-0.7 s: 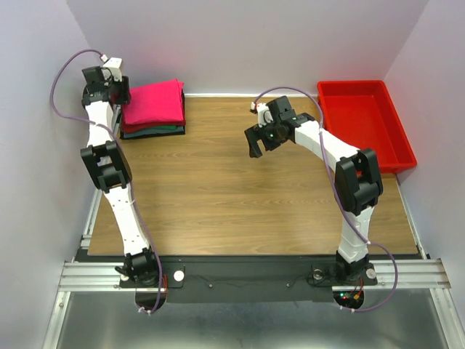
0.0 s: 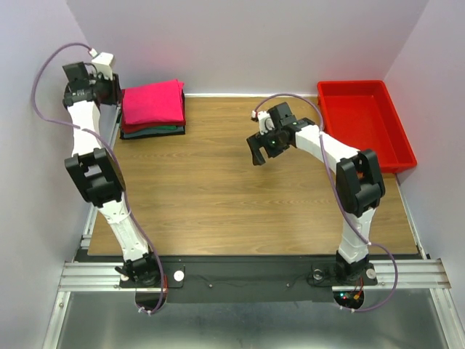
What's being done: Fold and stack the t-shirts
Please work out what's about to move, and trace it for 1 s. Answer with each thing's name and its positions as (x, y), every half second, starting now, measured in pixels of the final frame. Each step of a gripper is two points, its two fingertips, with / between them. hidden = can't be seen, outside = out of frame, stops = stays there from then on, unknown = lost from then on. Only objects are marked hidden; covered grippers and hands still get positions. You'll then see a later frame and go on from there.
robot's left gripper: (117, 95)/(124, 96) (117, 127)/(124, 128) (106, 123)/(130, 129)
robot's right gripper: (254, 163)/(270, 153) (265, 169)/(282, 159) (302, 161)/(322, 156)

